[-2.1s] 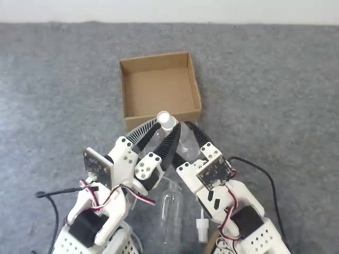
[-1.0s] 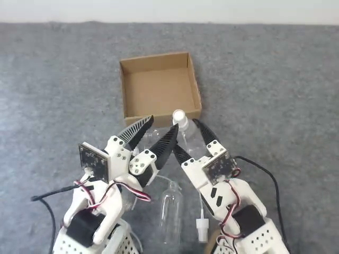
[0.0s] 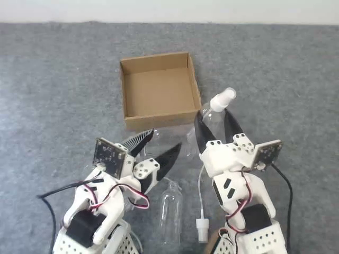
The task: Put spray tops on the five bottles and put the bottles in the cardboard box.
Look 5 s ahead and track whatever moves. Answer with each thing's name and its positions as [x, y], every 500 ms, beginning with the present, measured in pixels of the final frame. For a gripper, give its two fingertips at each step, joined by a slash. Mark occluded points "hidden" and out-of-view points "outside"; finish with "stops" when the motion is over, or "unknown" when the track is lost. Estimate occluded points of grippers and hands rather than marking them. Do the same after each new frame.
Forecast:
clear plastic bottle: [208, 123] [201, 120] [194, 125] [191, 126] [188, 123] [188, 118] [189, 119] [190, 116] [194, 104] [171, 85] [161, 76]
white spray top: [222, 101] [220, 98] [209, 104] [207, 105] [209, 113] [215, 119] [214, 120] [216, 118] [224, 113] [192, 79] [176, 64]
left gripper: [154, 129]/[181, 142] [157, 130]/[191, 149] [148, 119]/[183, 134] [158, 126]/[189, 148] [151, 123]/[183, 140] [135, 118]/[168, 129] [98, 115]/[131, 114] [79, 119]/[112, 112] [79, 117]/[112, 111] [78, 117]/[110, 111] [68, 120]/[100, 110]
right gripper: [199, 111]/[225, 108] [194, 108]/[223, 105] [186, 114]/[214, 110] [183, 117]/[211, 112] [183, 117]/[212, 112] [186, 116]/[215, 112] [186, 117]/[215, 113] [187, 114]/[216, 110] [190, 105]/[217, 94] [163, 81]/[192, 75] [152, 70]/[179, 63]

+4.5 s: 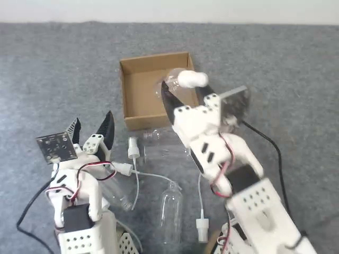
clear plastic bottle: [171, 85] [161, 76] [152, 66] [145, 65] [139, 66] [132, 67] [132, 68] stops
white spray top: [192, 79] [176, 64] [160, 49] [148, 47] [137, 49] [126, 50] [126, 49] [129, 48] stops
left gripper: [78, 117]/[110, 111] [68, 120]/[100, 110] [59, 123]/[90, 110] [56, 123]/[87, 110] stops
right gripper: [163, 81]/[192, 75] [152, 70]/[179, 63] [141, 59]/[166, 51] [133, 58]/[156, 50] [124, 61]/[146, 52] [116, 63]/[137, 55] [117, 62]/[140, 54] [120, 60]/[152, 52] [120, 61]/[153, 55] [122, 67]/[155, 62] [124, 73]/[157, 65]

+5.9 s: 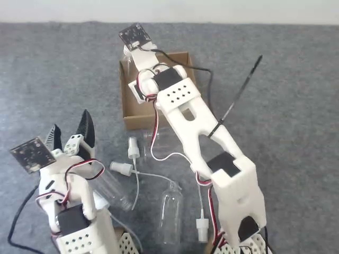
clear plastic bottle: [171, 214] [171, 214] [171, 214] [171, 214] [171, 214] [172, 215] [174, 216] [175, 218] [175, 222] [180, 217] [184, 204]
right gripper: [130, 84]/[160, 71] [133, 92]/[163, 77] [143, 97]/[172, 82] [148, 121]/[178, 105] [151, 159]/[180, 143] [152, 185]/[180, 170] [157, 195]/[185, 181] [161, 204]/[188, 190] [162, 205]/[186, 193] [165, 200]/[188, 189] [166, 190]/[191, 179]

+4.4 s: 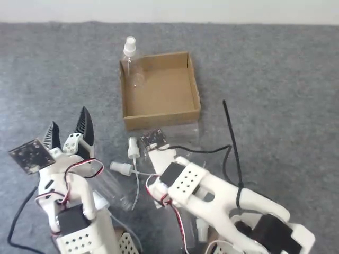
clear plastic bottle: [179, 220] [183, 206] [185, 200] [185, 200] [184, 200] [184, 200] [181, 202] [169, 197] [169, 181] [181, 162] [195, 152]
white spray top: [202, 223] [208, 223] [211, 223] stops
right gripper: [164, 202]/[187, 192] [166, 192]/[190, 181] [158, 183]/[186, 167] [156, 189]/[185, 174] [157, 200]/[185, 185] [164, 205]/[190, 189] [165, 203]/[185, 190] [153, 198]/[175, 184] [152, 184]/[176, 171] [163, 160]/[190, 150] [177, 148]/[203, 140]

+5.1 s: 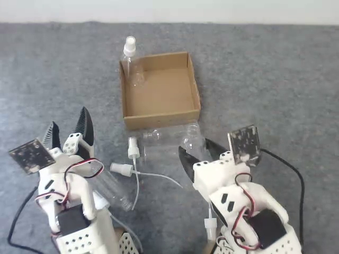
clear plastic bottle: [198, 151] [213, 142] [217, 139] [221, 136] [226, 133] [226, 133] [226, 133] [226, 133] [226, 133] [226, 133] [220, 136]
white spray top: [134, 154] [134, 154] [134, 154] [134, 154] [134, 154] [134, 154] [134, 154] [134, 154] [134, 154] [130, 153] [126, 148]
left gripper: [53, 121]/[84, 106] [67, 117]/[100, 106] [84, 122]/[115, 117] [101, 126]/[131, 128] [118, 130]/[147, 139] [113, 133]/[143, 138] [111, 137]/[140, 138] [116, 143]/[143, 144] [120, 147]/[145, 149] [122, 147]/[137, 149] [121, 142]/[132, 143]
right gripper: [179, 147]/[206, 139] [200, 133]/[227, 129] [205, 129]/[232, 126] [211, 125]/[237, 123] [216, 121]/[243, 121] [216, 121]/[243, 121] [216, 121]/[243, 121] [216, 121]/[243, 121] [216, 121]/[243, 121] [216, 121]/[243, 121] [209, 125]/[235, 122]

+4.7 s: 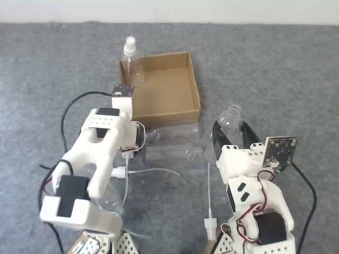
clear plastic bottle: [226, 133] [217, 137] [208, 141] [204, 143] [203, 143] [202, 144] [192, 148] [179, 153] [174, 153] stops
white spray top: [128, 152] [126, 144] [124, 137] [120, 125] [115, 110] [110, 96] [104, 88] [98, 88] [98, 93] [104, 96] [113, 100]
left gripper: [123, 147]/[133, 148] [120, 138]/[131, 139] [117, 129]/[129, 130] [112, 116]/[127, 116] [107, 102]/[123, 101] [101, 88]/[120, 85] [94, 80]/[114, 75] [86, 83]/[109, 75] [85, 90]/[109, 81] [92, 92]/[116, 85] [102, 94]/[124, 89]
right gripper: [216, 121]/[243, 121] [204, 127]/[230, 124] [192, 134]/[218, 126] [187, 137]/[213, 128] [187, 138]/[212, 128] [186, 138]/[211, 128] [175, 144]/[198, 132] [160, 151]/[181, 136] [154, 153]/[174, 134] stops

